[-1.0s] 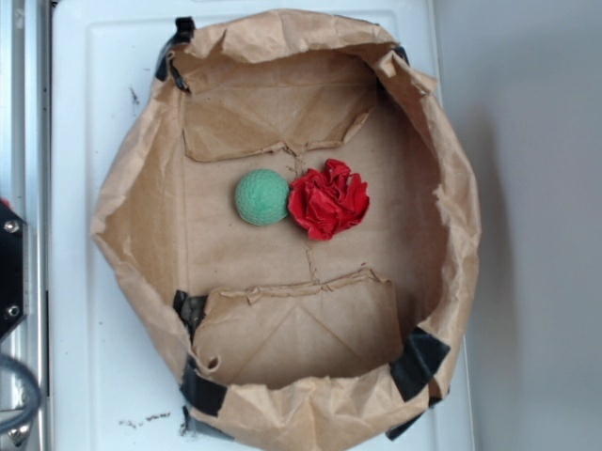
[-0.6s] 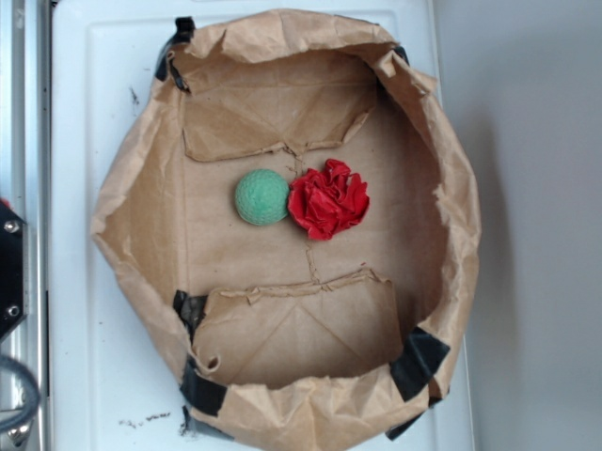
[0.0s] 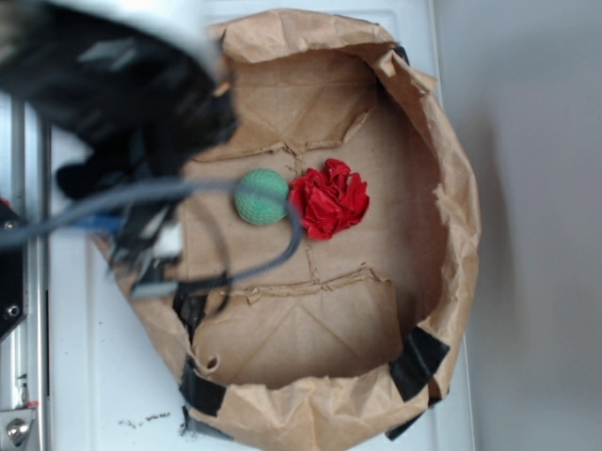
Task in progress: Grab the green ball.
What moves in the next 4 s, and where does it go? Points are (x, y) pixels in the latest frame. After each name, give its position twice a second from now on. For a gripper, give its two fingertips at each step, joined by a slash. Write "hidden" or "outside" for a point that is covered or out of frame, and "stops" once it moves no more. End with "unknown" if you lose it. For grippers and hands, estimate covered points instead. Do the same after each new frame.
black robot gripper: (183, 150)/(167, 235) (192, 138)/(178, 219) (222, 145)/(209, 224) (251, 152)/(241, 228) (272, 159)/(262, 234) (281, 166)/(271, 239) (291, 167)/(282, 231) (280, 165)/(278, 223) (262, 127)/(261, 197)

